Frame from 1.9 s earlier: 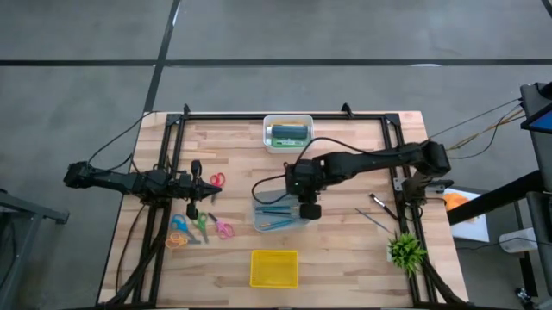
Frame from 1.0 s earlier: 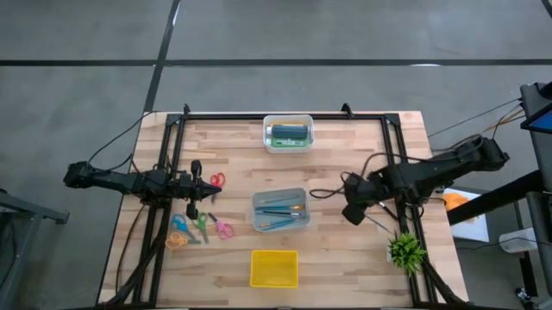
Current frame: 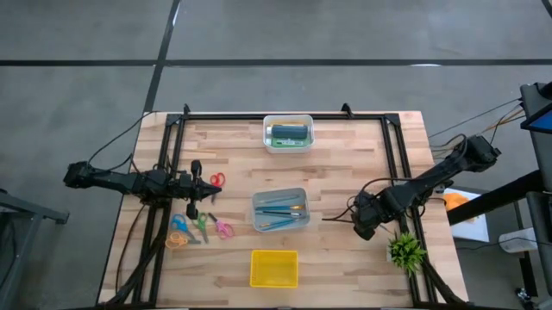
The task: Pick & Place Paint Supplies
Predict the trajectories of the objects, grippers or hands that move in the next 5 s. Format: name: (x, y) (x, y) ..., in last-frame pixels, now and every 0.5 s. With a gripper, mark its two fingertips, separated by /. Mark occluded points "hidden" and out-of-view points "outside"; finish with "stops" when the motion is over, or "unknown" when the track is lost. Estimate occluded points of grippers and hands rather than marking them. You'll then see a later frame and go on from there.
thin blue-gray paintbrush: (373, 220) (374, 221) (375, 222) (368, 219) (357, 215) (332, 209) (300, 201) (281, 202) (280, 205) stops
robot's right gripper: (369, 220)/(372, 217) (368, 221)/(371, 218) (370, 219)/(370, 219) (369, 218)/(369, 218) (354, 213)/(354, 213) (328, 208)/(328, 208) (297, 199)/(297, 198) (280, 204)/(280, 204) (281, 208)/(281, 208) (277, 211)/(277, 210) (276, 211)/(276, 211)

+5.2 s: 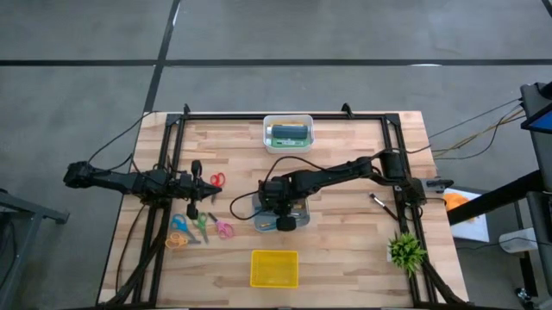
robot's right gripper: (275, 211)/(275, 211) (275, 213)/(275, 209) (275, 209)/(274, 206) (301, 194)/(301, 190) (335, 188)/(336, 185) (369, 190)/(372, 188) (379, 198)/(381, 196) (376, 202)/(378, 199) stops

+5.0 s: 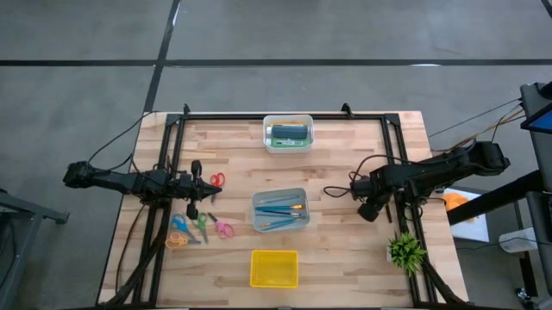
thin blue-gray paintbrush: (279, 209) (279, 209) (279, 209) (279, 209) (279, 209) (279, 209) (279, 209) (278, 210) (268, 213) stops
thick black paintbrush: (386, 206) (386, 206) (386, 206) (386, 206) (386, 206) (386, 206) (381, 206) (357, 200) (340, 195) stops
clear plastic bin with brushes: (280, 209) (280, 209) (280, 209) (280, 209) (280, 209) (280, 209) (280, 209) (279, 210) (269, 213) stops
robot's right gripper: (375, 206)/(377, 203) (372, 204)/(374, 201) (379, 201)/(379, 200) (384, 202)/(384, 202) (387, 203)/(387, 203) (391, 207)/(391, 207) (388, 209)/(388, 209) (361, 205)/(361, 205) (340, 201)/(340, 201) (336, 200)/(336, 200) (331, 195)/(331, 195)

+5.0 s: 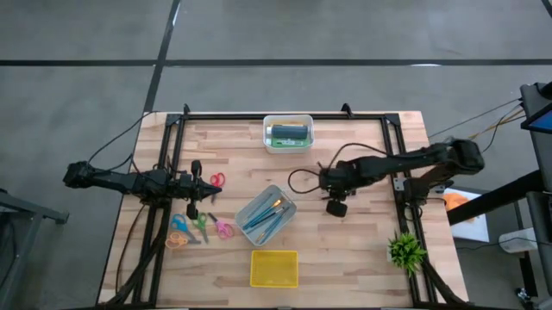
thick black paintbrush: (339, 195) (339, 195) (339, 195) (339, 195) (339, 195) (339, 195) (339, 195) (334, 192) (325, 189) (316, 185) (292, 192)
robot's right gripper: (331, 195)/(331, 195) (330, 196)/(330, 196) (330, 200)/(331, 197) (332, 199)/(332, 194) (337, 199)/(338, 194) (339, 199)/(339, 195) (338, 198)/(339, 196) (339, 198)/(339, 196) (333, 195)/(333, 194) (315, 187)/(315, 184) (290, 193)/(289, 190)

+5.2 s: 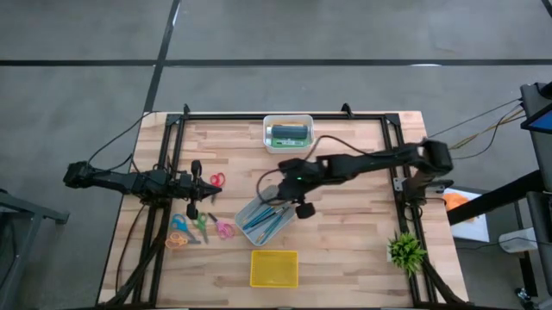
thick black paintbrush: (280, 195) (271, 205) (269, 212) (270, 214) (271, 214) (270, 217) (270, 217) (273, 214) stops
robot's right gripper: (280, 199)/(279, 196) (268, 209)/(266, 206) (268, 212)/(267, 210) (268, 212)/(266, 210) (268, 213)/(265, 207) (267, 209)/(263, 202) (280, 198)/(279, 190) (288, 186)/(288, 184) (299, 181)/(299, 180) (316, 177)/(316, 177) (336, 172)/(336, 172)

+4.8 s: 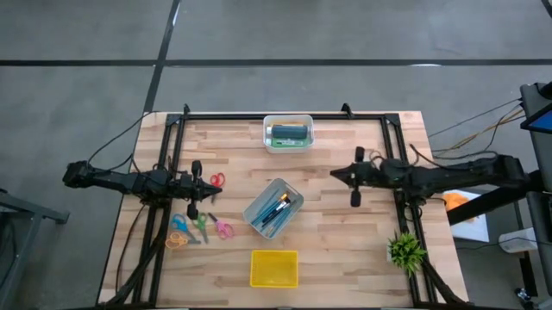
robot's left gripper: (222, 190)/(222, 190) (222, 190)/(222, 190) (222, 190)/(222, 190) (222, 190)/(222, 190) (222, 190)/(222, 190) (222, 190)/(222, 190) (222, 190)/(222, 190) (214, 180)/(214, 180) (204, 176)/(204, 177) (200, 169)/(206, 169) (204, 174)/(211, 176)
robot's right gripper: (329, 173)/(329, 173) (340, 173)/(340, 172) (343, 173)/(343, 172) stops

